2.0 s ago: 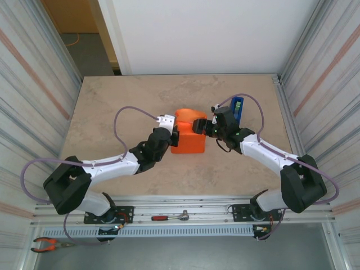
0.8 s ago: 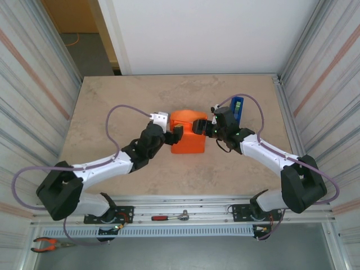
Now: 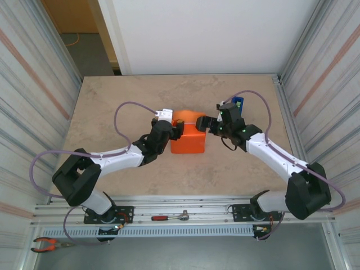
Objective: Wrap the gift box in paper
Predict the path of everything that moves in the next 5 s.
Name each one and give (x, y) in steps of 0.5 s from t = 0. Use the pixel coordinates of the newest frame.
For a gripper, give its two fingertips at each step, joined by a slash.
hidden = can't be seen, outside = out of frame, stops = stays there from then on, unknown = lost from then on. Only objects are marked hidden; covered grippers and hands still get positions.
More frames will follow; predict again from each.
robot's left gripper: (163, 118)/(179, 121) (164, 118)/(179, 121) (168, 119)/(178, 121) (173, 119)/(177, 120) (175, 118)/(175, 118) (164, 115)/(182, 120) (149, 113)/(170, 117) (161, 122)/(177, 126) (170, 121)/(175, 123) (172, 119)/(172, 119) (172, 119)/(173, 119)
robot's right gripper: (199, 123)/(216, 126) (198, 120)/(214, 122) (197, 123)/(209, 124) (197, 123)/(205, 123) (198, 121)/(204, 121) (197, 122)/(201, 123) (198, 124)/(201, 124) (198, 124)/(201, 125) (198, 124)/(201, 124) (198, 122)/(200, 122) (196, 120)/(215, 123)

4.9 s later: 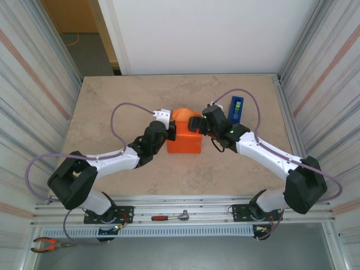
robot's left gripper: (172, 119)/(173, 119) (171, 121)/(171, 121) (157, 115)/(176, 118) (151, 113)/(168, 117) (162, 119)/(174, 122) (166, 119)/(171, 120) (165, 118)/(172, 120) (167, 114)/(175, 117) (168, 110)/(178, 114) (158, 119)/(171, 122) (165, 122)/(171, 123)

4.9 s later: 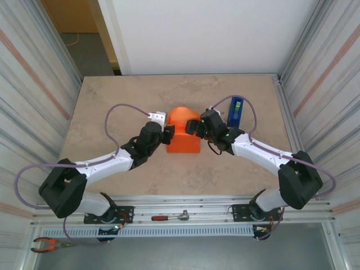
robot's left gripper: (163, 123)/(172, 125) (169, 119)/(171, 119) (171, 117)/(171, 117) (166, 116)/(179, 119) (172, 110)/(174, 110) (171, 108)/(173, 109) (164, 115)/(179, 120) (162, 119)/(178, 122) stops
robot's right gripper: (190, 126)/(208, 130) (190, 126)/(208, 130) (190, 126)/(208, 130) (190, 126)/(208, 130) (190, 126)/(208, 131) (191, 126)/(208, 130) (191, 126)/(209, 130) (198, 125)/(217, 129) (199, 121)/(217, 125) (197, 128)/(205, 129) (198, 122)/(204, 123)

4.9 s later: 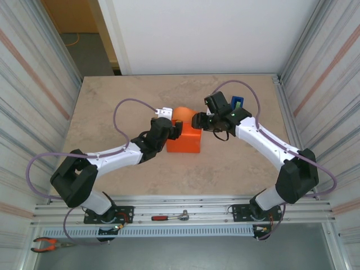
robot's left gripper: (162, 119)/(178, 122) (163, 119)/(178, 121) (163, 118)/(178, 121) (163, 118)/(178, 121) (162, 118)/(178, 121) (156, 106)/(171, 109) (164, 118)/(177, 122) (166, 117)/(174, 119) (167, 118)/(174, 120) (165, 119)/(178, 122) (168, 118)/(181, 121)
robot's right gripper: (195, 123)/(206, 124) (198, 119)/(205, 120) (198, 116)/(201, 116) (191, 118)/(209, 120) (192, 126)/(210, 129) stops

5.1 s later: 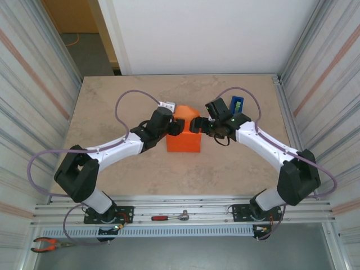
robot's left gripper: (168, 118)/(181, 121) (168, 118)/(181, 121) (168, 118)/(181, 121) (168, 118)/(181, 121) (168, 118)/(181, 121) (168, 118)/(181, 121) (168, 118)/(181, 121) (168, 118)/(181, 121) (168, 119)/(181, 121) (156, 108)/(168, 108) (155, 116)/(158, 115)
robot's right gripper: (194, 127)/(211, 130) (217, 120)/(219, 122) (208, 119)/(208, 119) (200, 121)/(200, 121) (198, 117)/(199, 117) (195, 120)/(196, 121) (194, 122)/(194, 122) (192, 122)/(192, 123) (190, 124)/(191, 125) stops

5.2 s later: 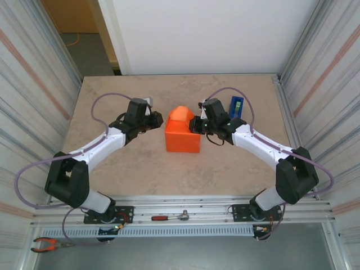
robot's left gripper: (159, 118)/(161, 118) (165, 120)/(168, 119) (167, 120)/(170, 120) (168, 120)/(171, 120) (175, 119)/(178, 120) (178, 124)/(181, 124) (179, 123)/(185, 123) stops
robot's right gripper: (190, 126)/(190, 126) (190, 126)/(190, 126) (190, 126)/(190, 126) (190, 126)/(190, 126) (190, 126)/(190, 126) (190, 126)/(190, 126) (189, 127)/(189, 127) (189, 127)/(189, 127) (191, 125)/(192, 126) (196, 121)/(197, 121) (193, 128)/(193, 128)

